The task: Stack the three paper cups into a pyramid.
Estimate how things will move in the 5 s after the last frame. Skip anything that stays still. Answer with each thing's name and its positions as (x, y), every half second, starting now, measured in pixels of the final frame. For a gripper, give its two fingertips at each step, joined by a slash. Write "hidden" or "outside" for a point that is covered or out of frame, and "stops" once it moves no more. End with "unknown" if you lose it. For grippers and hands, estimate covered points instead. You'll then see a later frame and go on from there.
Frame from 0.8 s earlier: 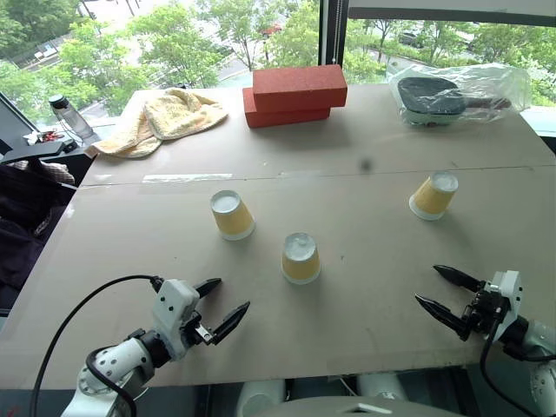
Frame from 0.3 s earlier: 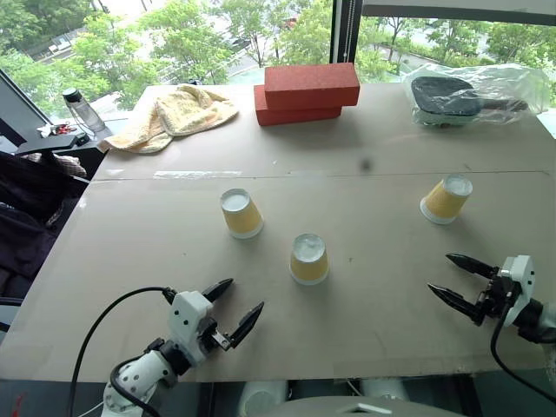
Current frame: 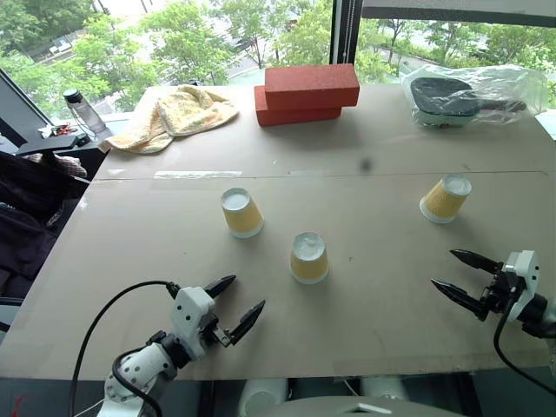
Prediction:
yellow paper cup: (308, 259) (306, 258) (303, 257) (301, 256) (303, 254) (318, 241) (331, 233) stops
yellow paper cup: (446, 199) (442, 197) (438, 195) (436, 194) (436, 194) (435, 193) (438, 193) (435, 193) (434, 193) (436, 193) (399, 220)
yellow paper cup: (242, 213) (238, 212) (234, 212) stops
left gripper: (236, 275)/(266, 300) (226, 253)/(246, 292) (221, 238)/(233, 287) (222, 236)/(233, 288) (224, 236)/(234, 288) (236, 231)/(243, 287) (248, 228)/(252, 285) (273, 189)/(284, 235) (275, 183)/(289, 223) (274, 184)/(288, 224) (274, 200)/(283, 244)
right gripper: (449, 250)/(431, 279) (388, 244)/(377, 283) (332, 234)/(324, 281) (297, 225)/(290, 271) (293, 226)/(288, 263) (310, 211)/(302, 244) (333, 192)/(318, 230) (434, 174)/(400, 196) (461, 163)/(424, 176) (454, 167)/(428, 174) (405, 193)/(387, 208)

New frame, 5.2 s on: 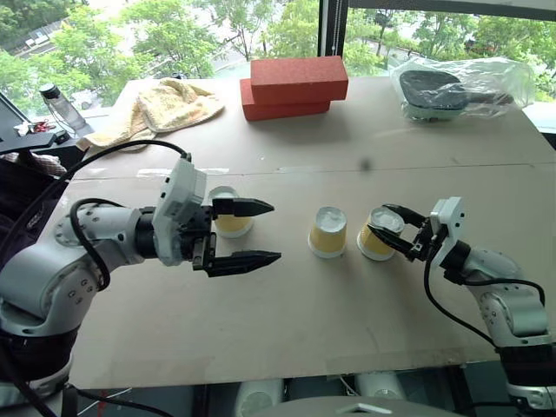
yellow paper cup: (381, 234) (365, 236) (367, 237) (374, 238) stops
yellow paper cup: (229, 212) (229, 212) (229, 212) (236, 209) (238, 209) (240, 208) (242, 207) (330, 177) (371, 205) stops
left gripper: (275, 208)/(281, 255) (272, 220)/(278, 268) (261, 215)/(269, 263) (222, 176)/(262, 198) (222, 181)/(260, 195) (221, 186)/(257, 192) (222, 187)/(256, 189) (330, 146)/(354, 169) (388, 175)/(399, 208) (385, 172)/(399, 215) (382, 118)/(405, 165)
right gripper: (382, 205)/(367, 225) (364, 208)/(349, 230) (386, 203)/(366, 238) (439, 204)/(430, 250) (447, 208)/(440, 256) (455, 212)/(450, 262) (460, 216)/(456, 267) (469, 217)/(463, 267) (474, 222)/(468, 272) stops

